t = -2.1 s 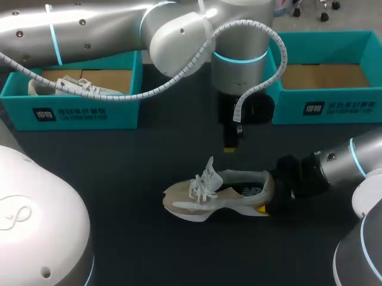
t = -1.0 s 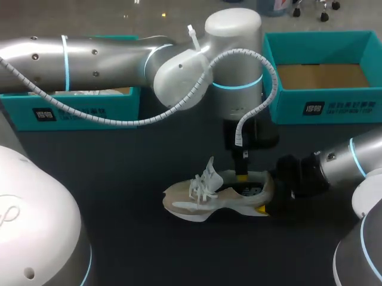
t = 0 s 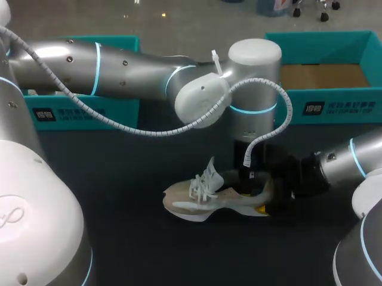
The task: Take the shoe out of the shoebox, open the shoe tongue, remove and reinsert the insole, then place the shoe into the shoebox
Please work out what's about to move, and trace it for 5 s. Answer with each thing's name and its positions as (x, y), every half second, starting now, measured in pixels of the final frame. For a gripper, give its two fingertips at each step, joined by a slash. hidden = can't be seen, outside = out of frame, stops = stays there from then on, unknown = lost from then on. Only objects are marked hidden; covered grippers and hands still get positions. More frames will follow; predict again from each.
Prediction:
blue and black insole: (219, 194) (219, 194) (219, 194) (219, 194) (219, 194) (219, 194) (219, 192) (219, 190) (219, 188) (220, 185) (222, 183)
robot's left gripper: (246, 197)/(246, 198) (242, 198)/(242, 198) (237, 199)/(237, 199) (237, 196)/(236, 205) (235, 198)/(234, 207) (233, 202)/(233, 203) (230, 199)/(230, 200) (226, 192)/(226, 192) (223, 187)/(223, 188) (226, 181)/(225, 181) (229, 176)/(229, 176)

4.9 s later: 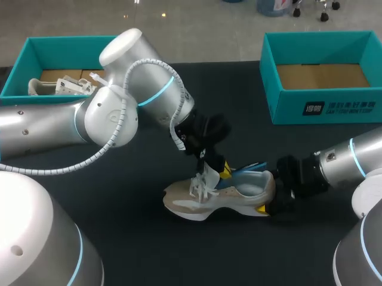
blue and black insole: (221, 183) (224, 183) (228, 182) (230, 182) (230, 182) (231, 182) (233, 180) (239, 175) (245, 167) (246, 163) (246, 162)
robot's left gripper: (227, 177)/(227, 177) (237, 176)/(237, 177) (236, 173)/(236, 185) (238, 175)/(238, 190) (245, 179)/(245, 193) (242, 180)/(243, 187) (244, 178)/(244, 179) (250, 164)/(251, 166) (257, 154)/(257, 156) (255, 152)/(255, 153) (255, 151)/(255, 152)

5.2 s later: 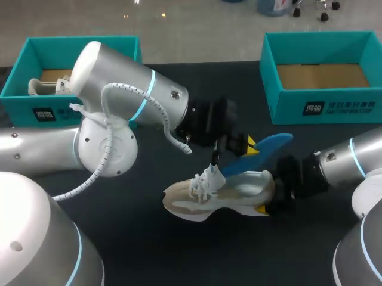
blue and black insole: (247, 162) (260, 139) (262, 120) (264, 101) (257, 112) (243, 103) (236, 101) stops
robot's left gripper: (255, 151)/(255, 152) (263, 132)/(263, 133) (266, 99)/(266, 100) (261, 88)/(261, 88) (256, 91)/(256, 91) (239, 82)/(239, 82) (227, 78)/(227, 78) stops
robot's right gripper: (257, 210)/(257, 186) (257, 210)/(257, 186) (257, 210)/(257, 186) (257, 210)/(257, 186) (257, 210)/(257, 186) (257, 210)/(257, 186) (257, 210)/(257, 186) (257, 210)/(257, 186) (257, 210)/(257, 186) (259, 209)/(260, 183) (267, 204)/(269, 176)

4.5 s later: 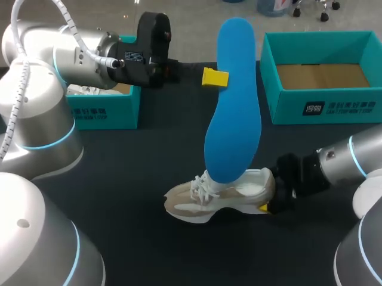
robot's right gripper: (259, 209)/(260, 183) (267, 204)/(269, 176) (269, 198)/(270, 171) (268, 200)/(267, 172) (270, 200)/(267, 172) (267, 196)/(264, 167) (266, 195)/(263, 166) (266, 195)/(263, 166) (266, 195)/(263, 166) (257, 183)/(253, 153) (246, 180)/(241, 153)

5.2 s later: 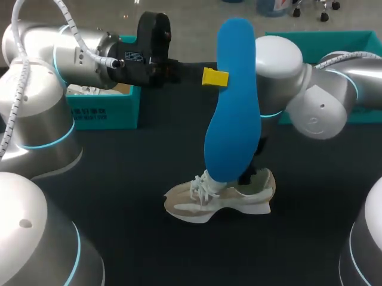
beige and white sneaker: (220, 195) (220, 195) (221, 195) (222, 187) (222, 177) (222, 166) (218, 164) (213, 168) (212, 171) stops
robot's right gripper: (241, 184)/(236, 157) (237, 184)/(235, 173) (239, 182)/(238, 180) (245, 178)/(246, 177) (238, 170)/(239, 170) (237, 169)/(239, 169) (230, 170)/(231, 171) (226, 179)/(228, 179) (218, 181)/(229, 181) (211, 162)/(238, 172) (219, 154)/(245, 165)

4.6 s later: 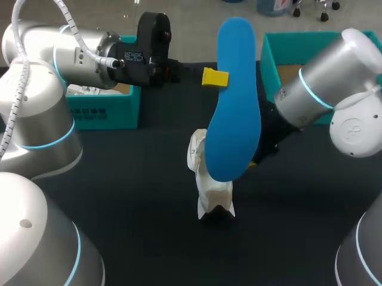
blue and black insole: (233, 102) (233, 102) (233, 102) (233, 102) (233, 102) (233, 102) (234, 99) (235, 92) (232, 93) (230, 88) (229, 86)
robot's left gripper: (226, 80)/(226, 80) (226, 80)/(226, 80) (226, 80)/(226, 80) (226, 80)/(226, 80) (226, 80)/(226, 80) (226, 80)/(226, 80) (224, 85)/(223, 85) (228, 85)/(228, 86) (226, 87)/(225, 88) (218, 85)/(218, 86) (217, 86)/(217, 88)
robot's right gripper: (213, 156)/(239, 167) (219, 148)/(243, 160) (250, 110)/(265, 132) (280, 88)/(287, 114) (288, 70)/(289, 96) (293, 63)/(293, 91) stops

